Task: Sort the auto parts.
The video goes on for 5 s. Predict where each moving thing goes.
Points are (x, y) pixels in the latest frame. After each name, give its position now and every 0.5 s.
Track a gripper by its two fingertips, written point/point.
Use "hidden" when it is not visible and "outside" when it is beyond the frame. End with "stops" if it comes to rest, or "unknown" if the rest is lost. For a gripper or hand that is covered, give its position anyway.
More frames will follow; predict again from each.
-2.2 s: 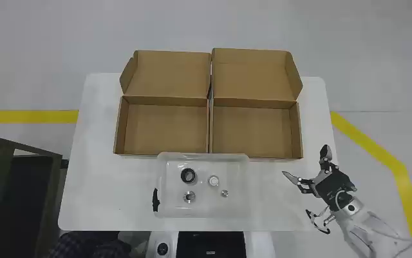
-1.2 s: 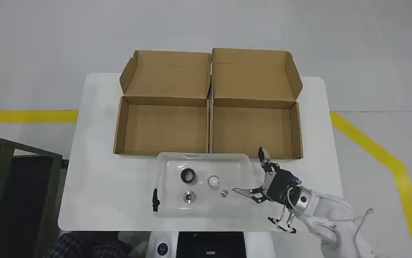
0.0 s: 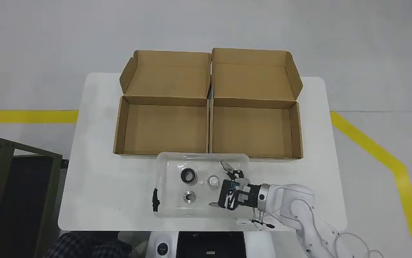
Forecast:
small white-capped bottle: (214, 181) (213, 181) (211, 179) (212, 170) (221, 154) (230, 139) (231, 137) (233, 131) (230, 124) (225, 122) (223, 122)
robot gripper: (221, 161)/(209, 204) (214, 166)/(207, 193) (208, 168)/(204, 185) (210, 159)/(205, 177) (220, 142)/(213, 160) (231, 128)/(223, 144) (233, 126)/(224, 142) (235, 120)/(226, 135) (231, 114)/(223, 128) (230, 108)/(218, 127) (237, 99)/(217, 131)

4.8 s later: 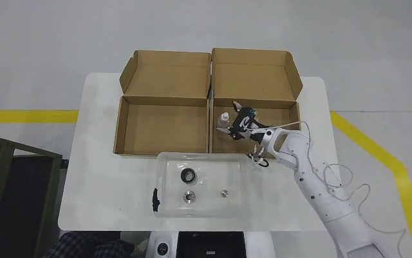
small metal fitting: (225, 193) (225, 193) (225, 193) (225, 193) (225, 193) (225, 193) (225, 193) (225, 193) (224, 193) (222, 191) (223, 179)
robot gripper: (233, 101)/(216, 128) (243, 96)/(217, 135) (240, 127)/(220, 172) (236, 149)/(222, 197) (230, 158)/(223, 204) (225, 165)/(221, 206) (220, 171)/(219, 205) (216, 177)/(217, 204) (216, 183)/(217, 202) (215, 186)/(216, 197) (217, 173)/(216, 184)

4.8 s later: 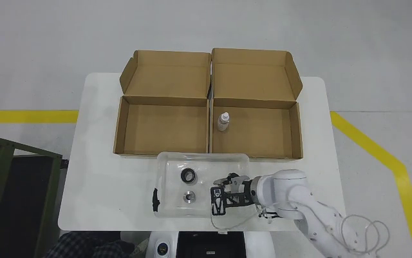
small metal fitting: (220, 188) (226, 165) (232, 143) (233, 133) (229, 135) (229, 141) (234, 139) hidden hidden hidden (236, 134)
robot gripper: (213, 183)/(214, 194) (222, 158)/(220, 169) (232, 137)/(227, 148) (235, 126)/(229, 139) (231, 128)/(225, 142) (229, 135)/(225, 147) (232, 133)/(229, 144) (234, 130)/(231, 141) (236, 128)/(232, 139) (238, 121)/(230, 140) (240, 110)/(228, 143)

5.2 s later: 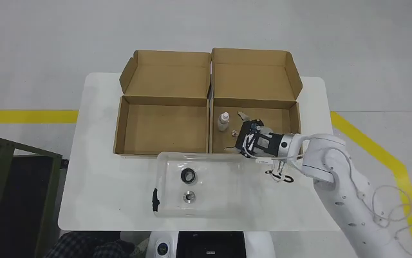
black cylindrical sleeve: (189, 176) (189, 176) (189, 176) (189, 176) (189, 176) (186, 175) (184, 168) (190, 153) (203, 136) (208, 129) (203, 130)
robot gripper: (238, 112)/(223, 148) (202, 146)/(194, 183) (187, 161)/(184, 193) (185, 163)/(183, 190) (185, 161)/(183, 188) (181, 164)/(180, 184) (181, 156)/(178, 178) (190, 139)/(183, 163) (204, 123)/(195, 146) (212, 115)/(201, 139) (206, 115)/(196, 139)

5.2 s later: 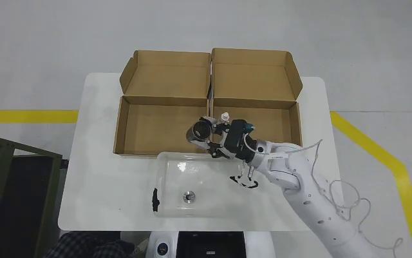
black cylindrical sleeve: (199, 132) (194, 125) (189, 118) (187, 116) hidden hidden (192, 120) stops
robot gripper: (201, 117)/(191, 141) (195, 112)/(187, 133) (190, 106)/(182, 126) (189, 106)/(181, 124) (190, 104)/(179, 128) (189, 98)/(175, 130) (180, 104)/(167, 146) (179, 130)/(169, 179) (182, 153)/(177, 198) (187, 168)/(186, 205) (188, 176)/(190, 208)

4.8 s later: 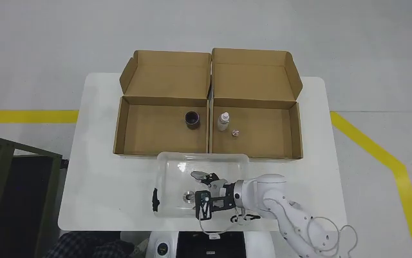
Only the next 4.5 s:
silver metal bushing: (189, 197) (189, 197) (189, 197) (188, 191) (183, 171) (191, 152) (200, 138) (194, 139) (185, 135) (185, 134)
robot gripper: (191, 174)/(192, 208) (185, 179)/(187, 208) (182, 188)/(185, 204) (181, 183)/(183, 198) (180, 161)/(176, 179) (190, 140)/(183, 158) (200, 126)/(192, 144) (196, 126)/(188, 144) (183, 124)/(178, 142) (181, 125)/(179, 141)

